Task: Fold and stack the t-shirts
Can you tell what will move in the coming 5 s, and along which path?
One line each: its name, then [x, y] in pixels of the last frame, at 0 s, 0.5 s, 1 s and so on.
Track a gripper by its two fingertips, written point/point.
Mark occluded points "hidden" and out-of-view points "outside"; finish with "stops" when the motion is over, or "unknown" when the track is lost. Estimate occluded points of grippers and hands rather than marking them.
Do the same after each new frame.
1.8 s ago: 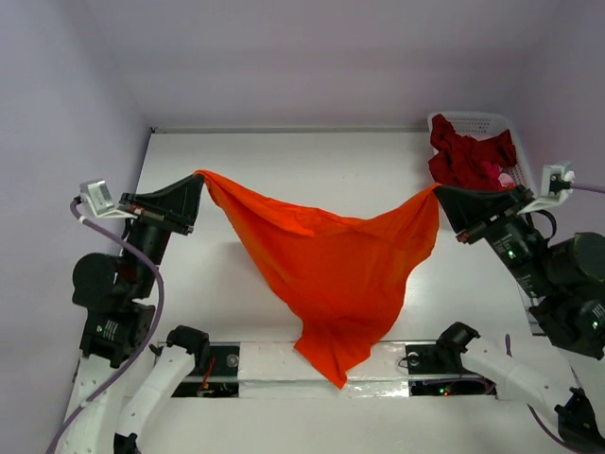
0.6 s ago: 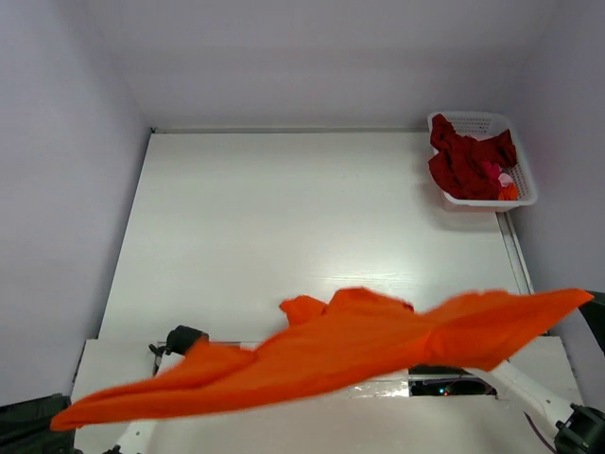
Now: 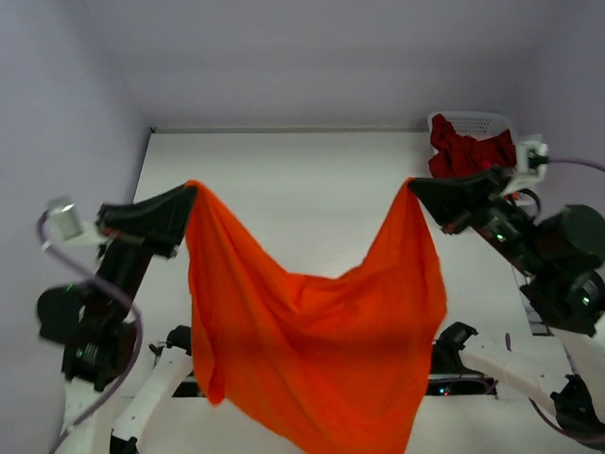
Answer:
orange t-shirt: [320, 339] [297, 275] [297, 268] [295, 255] [300, 239] [302, 239] [304, 231] stops
robot's left gripper: [194, 178]/[196, 179] [233, 170]/[234, 169] [206, 160]/[207, 159] [210, 154]/[211, 153] [206, 153]/[208, 152] [209, 160]/[210, 158] [204, 152]/[205, 151] [204, 155]/[206, 151] [179, 157]/[186, 134] [211, 177]/[212, 176] [200, 216]/[207, 209]
robot's right gripper: [409, 173]/[409, 173] [339, 167]/[339, 167] [329, 145]/[329, 145] [356, 136]/[356, 136] [378, 136]/[378, 136] [381, 134]/[381, 134] [385, 129]/[385, 129] [383, 131]/[384, 131] [375, 120]/[395, 132] [333, 136]/[333, 136] [323, 158]/[323, 158]

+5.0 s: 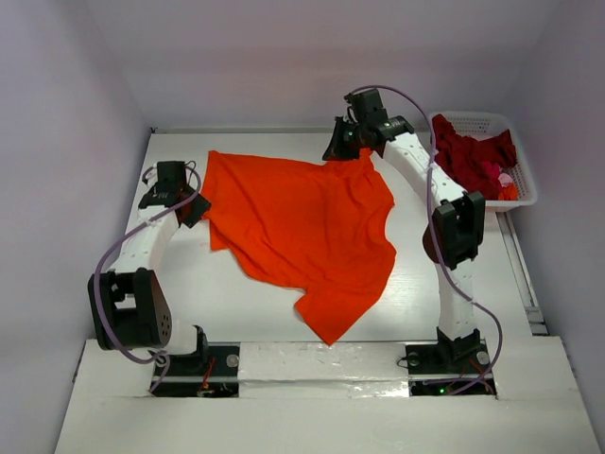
robot's left gripper: [200, 216]/[207, 209] [204, 241]/[209, 236] [206, 252]/[214, 245] [211, 248]/[213, 247] [213, 248]/[214, 246] [213, 249]/[214, 247] [214, 251]/[216, 250] [214, 255]/[215, 254] [210, 254]/[212, 253] [193, 263]/[194, 262] [178, 268]/[179, 266]
robot's right gripper: [323, 158]/[323, 158] [324, 155]/[324, 155] [324, 156]/[324, 156] [324, 156]/[324, 156] [324, 163]/[324, 163] [344, 212]/[344, 212] [342, 218]/[342, 218] [340, 218]/[340, 218] [340, 219]/[340, 219] [342, 220]/[342, 220] [352, 217]/[352, 217]

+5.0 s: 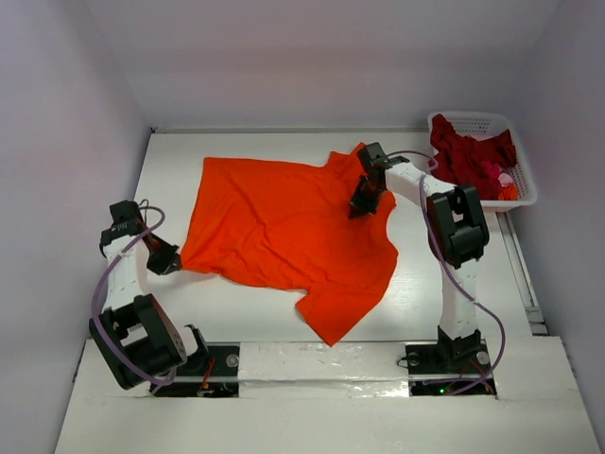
robot's left gripper: [178, 268]/[179, 266] [172, 270]/[173, 268] [170, 272]/[171, 270] [172, 278]/[173, 275] [167, 286]/[177, 268] [142, 229]/[153, 209] [167, 193]/[179, 173] [177, 173]/[190, 154] [194, 180]/[201, 172] [226, 189]/[228, 188] [228, 212]/[230, 211]
robot's right gripper: [352, 217]/[352, 217] [357, 212]/[357, 212] [359, 211]/[359, 211] [368, 207]/[368, 207] [371, 207]/[371, 207] [369, 148]/[384, 157] [369, 124]/[382, 136] [357, 136]/[368, 148] [353, 160]/[353, 160] [320, 209]/[320, 209] [336, 256]/[336, 256]

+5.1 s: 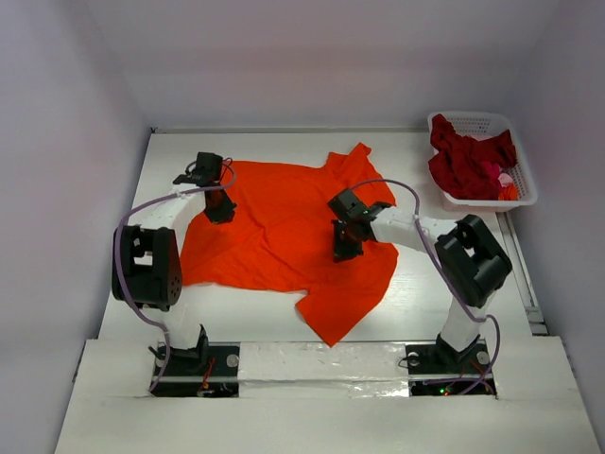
orange t-shirt: [297, 236] [297, 236] [298, 238] [299, 240] [302, 245] [309, 256] [316, 262] [321, 267] stops
robot's left gripper: [229, 220]/[231, 219] [238, 240]/[240, 239] [237, 240]/[239, 239] [236, 235]/[238, 234] [235, 229]/[237, 229] [234, 224]/[235, 223] [232, 224]/[234, 223] [232, 222]/[235, 220] [227, 194]/[239, 186] stops
robot's right gripper: [336, 260]/[336, 260] [347, 281]/[347, 281] [350, 295]/[350, 295] [321, 251]/[321, 251] [319, 268]/[319, 268] [336, 287]/[336, 287] [345, 295]/[345, 295] [329, 235]/[333, 235] [362, 168]/[375, 171] [378, 158]/[389, 162] [379, 171]/[388, 174]

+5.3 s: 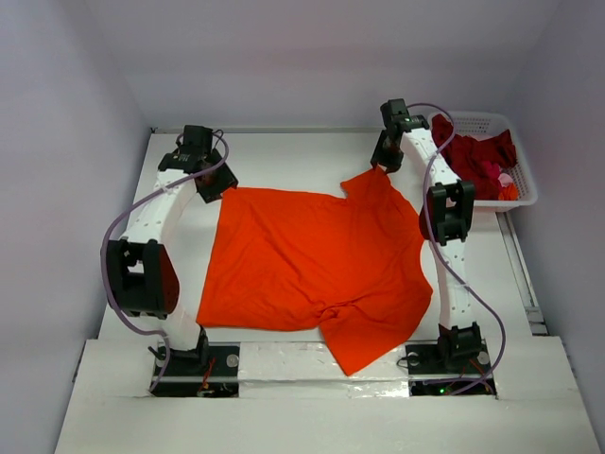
robot's left gripper: [222, 195]/[234, 187] [219, 194]/[231, 186] [218, 196]/[230, 187] [217, 195]/[229, 186] [218, 194]/[230, 185] [214, 194]/[226, 184] [213, 193]/[225, 183] [212, 192]/[224, 182] stops
robot's right gripper: [377, 169]/[387, 172] [380, 165]/[389, 169] [378, 167]/[387, 171] [379, 171]/[386, 174] [379, 172]/[386, 175] [378, 177]/[384, 180] [385, 166]/[396, 171] [392, 164]/[404, 167] [389, 167]/[400, 170] [381, 176]/[391, 179] [378, 187]/[384, 189]

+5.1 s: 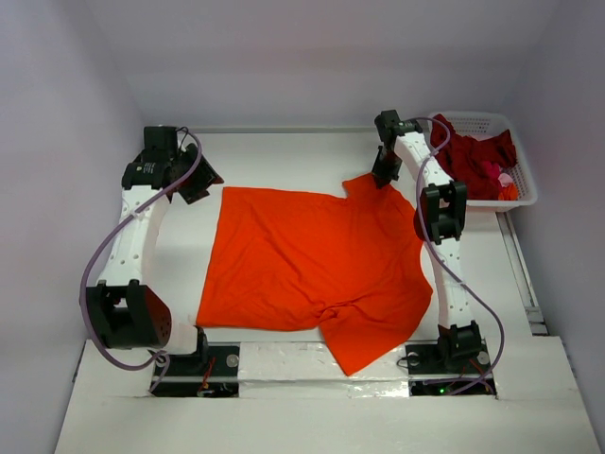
robot's left gripper: [209, 191]/[221, 181] [208, 197]/[219, 188] [211, 207]/[222, 198] [208, 193]/[218, 184] [212, 188]/[221, 180] [219, 190]/[227, 182] [225, 191]/[226, 190] [221, 199]/[222, 198] [217, 212]/[218, 211] stops
robot's right gripper: [381, 188]/[381, 188] [380, 188]/[380, 188] [380, 187]/[380, 187] [380, 187]/[380, 187] [379, 187]/[379, 187] [378, 187]/[378, 187] [378, 187]/[378, 187] [375, 194]/[375, 194] [368, 212]/[368, 212] [351, 234]/[351, 234] [332, 193]/[350, 197]

